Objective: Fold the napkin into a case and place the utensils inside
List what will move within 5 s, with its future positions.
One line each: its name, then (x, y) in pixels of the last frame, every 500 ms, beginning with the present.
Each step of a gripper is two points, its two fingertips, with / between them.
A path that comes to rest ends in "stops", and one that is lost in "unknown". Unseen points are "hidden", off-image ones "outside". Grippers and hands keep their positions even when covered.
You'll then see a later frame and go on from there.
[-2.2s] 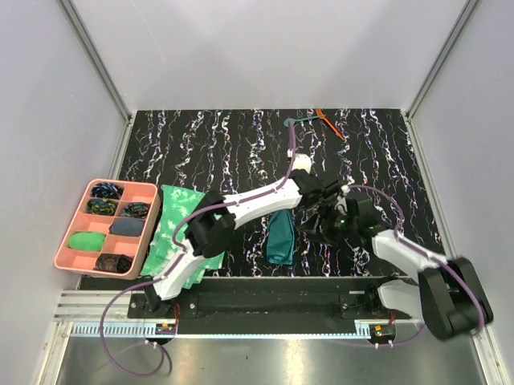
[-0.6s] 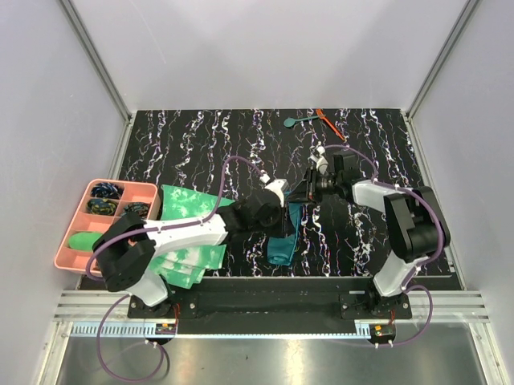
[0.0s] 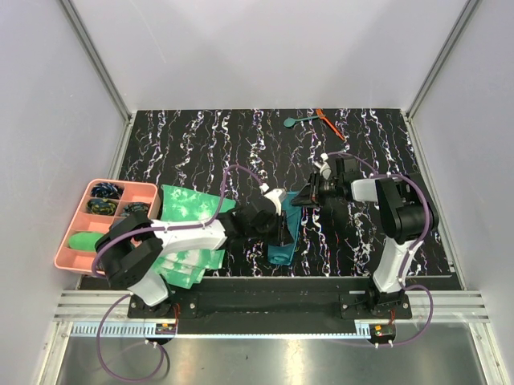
teal napkin: (286, 228) (287, 226) (288, 231) (288, 232) (285, 224) (278, 216) (265, 220) (268, 215) (279, 191) (285, 179) (286, 179)
robot's left gripper: (290, 240)/(293, 241) (291, 246)/(293, 246) (291, 261)/(294, 261) (302, 252)/(306, 253) (288, 251)/(292, 251) (271, 241)/(277, 241) (251, 217)/(263, 220) (216, 210)/(231, 209) (207, 211)/(222, 208) (215, 204)/(231, 200) (263, 178)/(271, 175)
robot's right gripper: (292, 202)/(293, 203) (294, 202)/(294, 203) (294, 204)/(294, 205) (294, 204)/(294, 204) (296, 204)/(297, 204) (305, 194)/(309, 197) (284, 237)/(293, 238) (252, 255)/(260, 255) (257, 213)/(267, 216) (256, 191)/(267, 195) (306, 174)/(309, 176)

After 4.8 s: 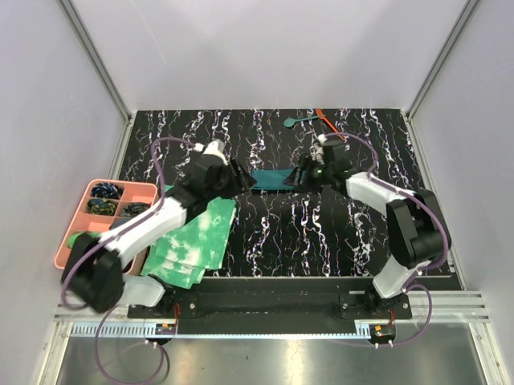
teal napkin: (284, 180) (286, 179) (279, 178) (253, 176) (248, 176) (243, 176) stops
orange fork: (329, 124) (329, 124) (329, 124) (329, 124) (329, 124) (329, 124) (329, 124) (329, 125) (327, 126) (325, 128) (322, 139)
robot's left gripper: (242, 186)/(255, 181) (264, 178)/(269, 175) (254, 181)/(259, 178) (225, 176)/(231, 172) (215, 171)/(227, 164) (239, 154)/(252, 148) (248, 167)/(260, 162) stops
robot's right gripper: (284, 183)/(294, 188) (307, 178)/(308, 178) (302, 182)/(302, 183) (273, 176)/(275, 177) (299, 124)/(314, 131) (326, 130)/(345, 127) (326, 138)/(343, 132) (328, 137)/(338, 133) (330, 137)/(333, 135) (331, 137)/(331, 137) (327, 148)/(327, 148)

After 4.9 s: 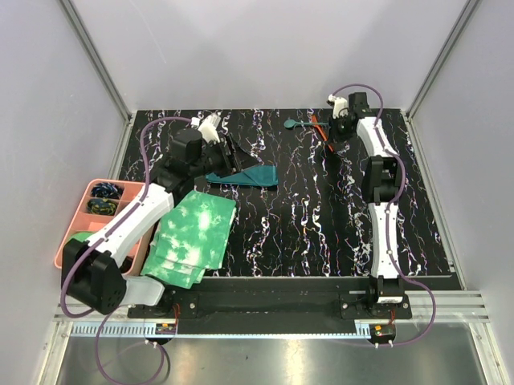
orange fork: (322, 133) (328, 161) (306, 178) (276, 193) (268, 203) (261, 213) (243, 197) (221, 170) (221, 168) (224, 169) (228, 171)
teal spoon: (303, 124) (298, 134) stops
robot's left gripper: (247, 166)/(259, 162) (247, 170)/(259, 167) (254, 178)/(266, 174) (232, 188)/(245, 185) (234, 196)/(243, 194) (238, 199)/(242, 198) (205, 172)/(205, 172) (193, 164)/(193, 164) (195, 163)/(195, 163) (199, 166)/(199, 166) (203, 165)/(203, 165)
robot's right gripper: (328, 144)/(328, 144) (330, 182)/(330, 182) (321, 181)/(321, 181) (280, 217)/(280, 217) (276, 223)/(276, 223) (274, 225)/(274, 225) (275, 196)/(294, 190) (288, 176)/(290, 177) (271, 166)/(271, 166) (271, 171)/(271, 171) (272, 175)/(272, 175)

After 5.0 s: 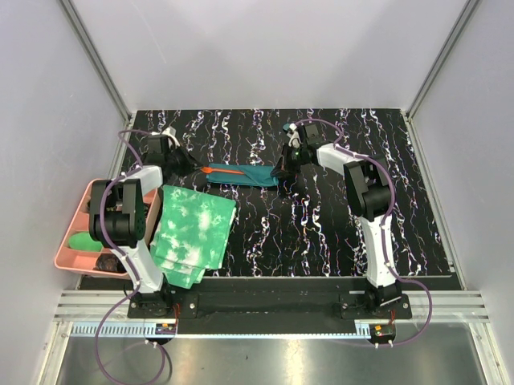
orange fork: (227, 171) (236, 172) (241, 175) (242, 176) (241, 176) (241, 176) (241, 176) (241, 176) (241, 176) (241, 176) hidden
teal spoon: (297, 135) (297, 135) (297, 135) (297, 135) (297, 135) hidden hidden hidden (297, 135) (298, 138) (288, 151)
robot's left gripper: (203, 165)/(203, 165) (213, 166)/(213, 166) (219, 173)/(219, 173) (218, 175)/(222, 173) (209, 177)/(223, 168) (220, 171)/(237, 165) (228, 180)/(245, 178) (231, 184)/(248, 183) (234, 186)/(250, 185) (236, 186)/(252, 185) (236, 174)/(252, 180)
robot's right gripper: (272, 176)/(272, 176) (272, 176)/(272, 176) (272, 176)/(272, 176) (272, 176)/(272, 176) (272, 175)/(272, 175) (272, 159)/(280, 161) (295, 136)/(313, 134) (298, 144)/(312, 139) (304, 147)/(311, 144) (306, 149)/(306, 149) (293, 165)/(293, 165)

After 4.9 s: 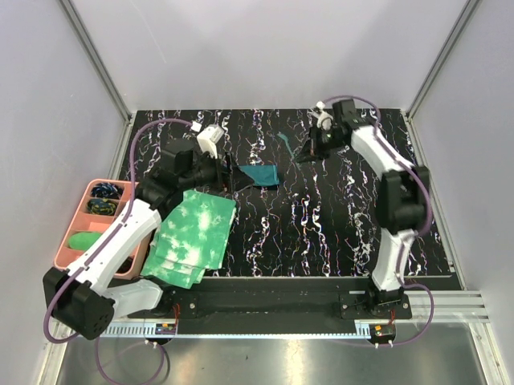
teal spoon: (288, 148) (282, 182) (280, 192) (278, 198) (270, 192) (234, 164) (215, 160) (210, 164) (209, 166) (216, 167) (223, 168)
robot's left gripper: (238, 176)/(254, 181) (237, 174)/(248, 195) (249, 172)/(254, 195) (259, 177)/(259, 193) (256, 179)/(256, 179) (207, 168)/(207, 168) (195, 163)/(195, 163) (190, 164)/(190, 164) (191, 166)/(191, 166) (193, 170)/(193, 170) (205, 170)/(205, 170)
robot's right gripper: (296, 161)/(296, 161) (292, 197)/(292, 197) (294, 208)/(294, 208) (292, 213)/(292, 213) (290, 212)/(290, 214) (303, 161)/(311, 163) (280, 177)/(280, 177) (274, 180)/(274, 180) stops

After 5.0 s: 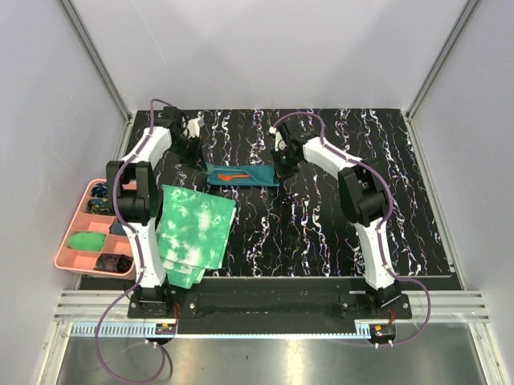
orange fork: (241, 176) (242, 176) (242, 176) (243, 174) (244, 172) (245, 170) stops
teal spoon: (224, 168) (228, 168) (232, 168) (235, 166) (236, 161) (239, 160) (240, 161) (242, 163) stops
robot's left gripper: (206, 170)/(206, 170) (214, 173)/(214, 173) (217, 170)/(217, 170) (218, 170)/(218, 170) (216, 161)/(216, 161) (221, 165)/(221, 165) (222, 163)/(223, 163) (225, 165)/(227, 165) (226, 161)/(229, 160) stops

